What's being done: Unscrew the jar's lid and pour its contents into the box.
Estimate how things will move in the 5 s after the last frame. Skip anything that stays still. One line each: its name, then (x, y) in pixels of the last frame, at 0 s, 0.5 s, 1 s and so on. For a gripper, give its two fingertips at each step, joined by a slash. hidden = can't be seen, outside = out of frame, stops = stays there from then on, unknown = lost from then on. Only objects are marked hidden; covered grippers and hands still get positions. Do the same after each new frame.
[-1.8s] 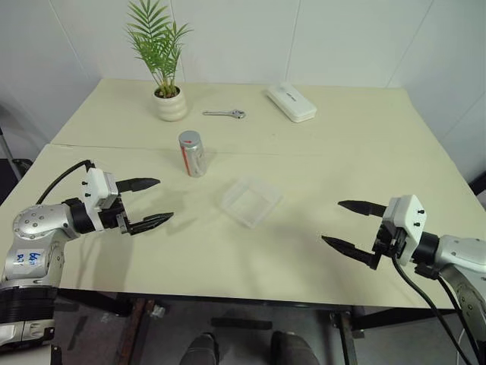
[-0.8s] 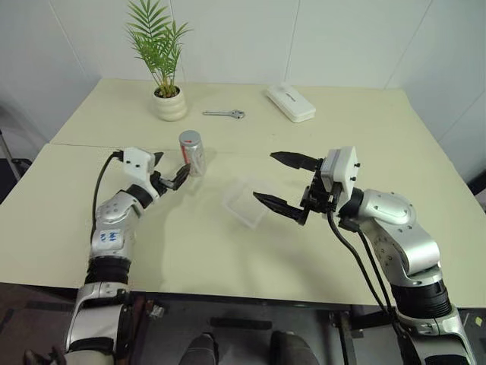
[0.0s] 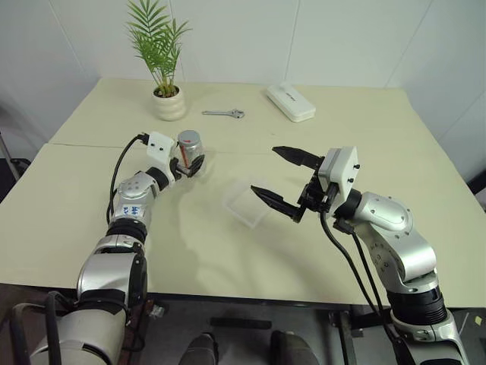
silver can-shaped jar with red stripe: (194, 155) (197, 153) (200, 151) (216, 171) (223, 180) (226, 183) (229, 191) (232, 199) (231, 194) stops
gray round lid with red arrow: (190, 138) (194, 137) (198, 135) (213, 153) (220, 161) (224, 163) (227, 171) (231, 178) (229, 174) stops
left gripper: (180, 142)/(204, 154) (185, 143)/(206, 153) (191, 143)/(208, 151) (212, 161)/(220, 177) (220, 169)/(227, 187) (223, 171)/(231, 190) (224, 177)/(235, 198) (226, 182)/(238, 207) (225, 178)/(234, 202) (224, 175)/(231, 198) (225, 176)/(234, 198)
right gripper: (272, 148)/(251, 186) (273, 150)/(251, 186) (273, 152)/(251, 187) (244, 123)/(220, 157) (229, 130)/(208, 161) (221, 143)/(205, 170) (217, 155)/(211, 180) (215, 162)/(215, 193) (206, 155)/(202, 190) (200, 148)/(191, 186) (208, 145)/(199, 181)

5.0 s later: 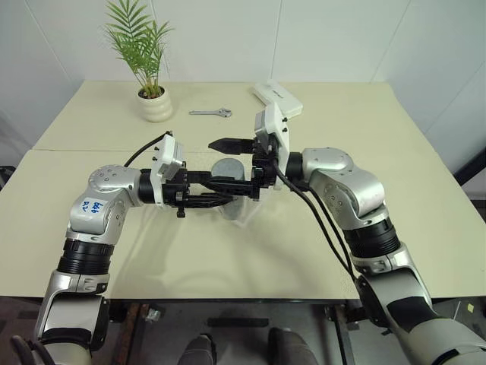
right gripper: (208, 145)/(199, 181) (273, 135)/(263, 166) (238, 134)/(231, 169) (233, 138)/(227, 173) (228, 142)/(223, 178) (227, 147)/(220, 182) (219, 148)/(214, 180) (212, 149)/(208, 178) (212, 148)/(208, 174) (213, 147)/(207, 170) (213, 148)/(207, 176)

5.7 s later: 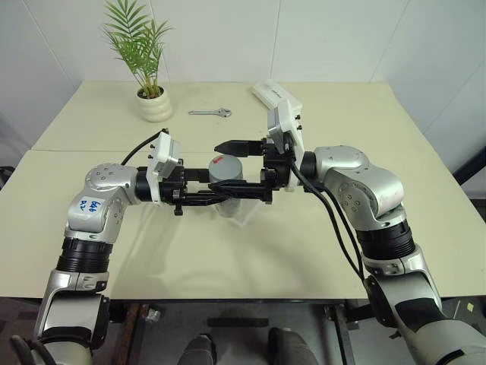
silver can-shaped jar with red stripe: (226, 187) (223, 188) (219, 190) (216, 179) (207, 167) (192, 154) (208, 151) (233, 157) (236, 151) (155, 125) (116, 154)
gray round lid with red arrow: (226, 167) (258, 156) (299, 143) (331, 202) (330, 209) hidden hidden hidden hidden hidden hidden
left gripper: (223, 175)/(232, 195) (220, 176)/(229, 196) (216, 178)/(225, 198) (212, 168)/(221, 186) (203, 156)/(212, 174) (191, 144)/(199, 161) (210, 143)/(217, 156) (233, 158)/(242, 160) (236, 152)/(245, 153) (149, 119)/(168, 131) (105, 146)/(125, 151)
right gripper: (214, 149)/(207, 186) (250, 142)/(241, 165) (296, 130)/(282, 144) (332, 184)/(315, 197) (316, 167)/(298, 192) (282, 171)/(266, 201) (285, 174)/(267, 202) (284, 174)/(266, 201) (280, 173)/(262, 199) (282, 176)/(264, 202) (278, 172)/(263, 202)

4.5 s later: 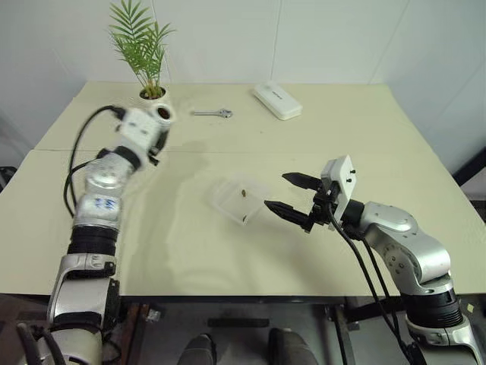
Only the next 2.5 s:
silver can-shaped jar with red stripe: (155, 125) (116, 154) (107, 163) (106, 165) (104, 166) (100, 167)
left gripper: (149, 119)/(168, 131) (105, 146)/(125, 151) (93, 166)/(117, 170) (89, 184)/(119, 191) (101, 187)/(128, 209) (134, 179)/(152, 216)
right gripper: (282, 176)/(264, 202) (278, 172)/(263, 202) (277, 169)/(263, 201) (279, 165)/(265, 200) (302, 173)/(291, 208) (313, 179)/(305, 214)

